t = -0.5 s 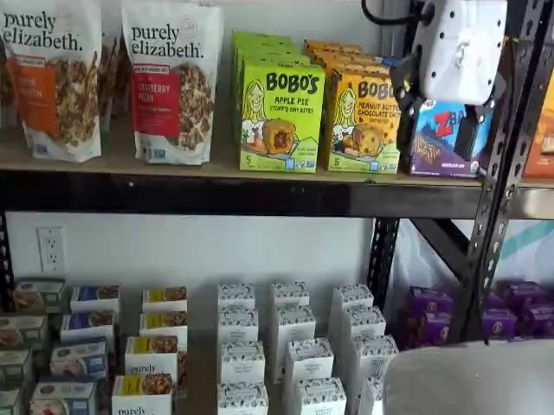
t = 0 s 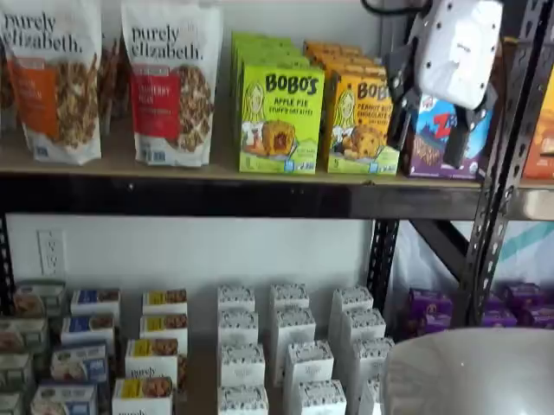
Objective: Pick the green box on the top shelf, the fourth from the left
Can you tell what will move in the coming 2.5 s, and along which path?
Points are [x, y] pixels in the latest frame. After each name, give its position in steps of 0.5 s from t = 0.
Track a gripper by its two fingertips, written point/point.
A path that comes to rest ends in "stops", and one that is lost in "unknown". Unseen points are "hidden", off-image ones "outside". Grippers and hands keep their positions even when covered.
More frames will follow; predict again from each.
white gripper with black fingers: [395, 149]/[453, 166] [382, 146]/[437, 163] [362, 145]/[416, 158] [346, 146]/[401, 157] [334, 142]/[387, 151] [322, 129]/[375, 138]

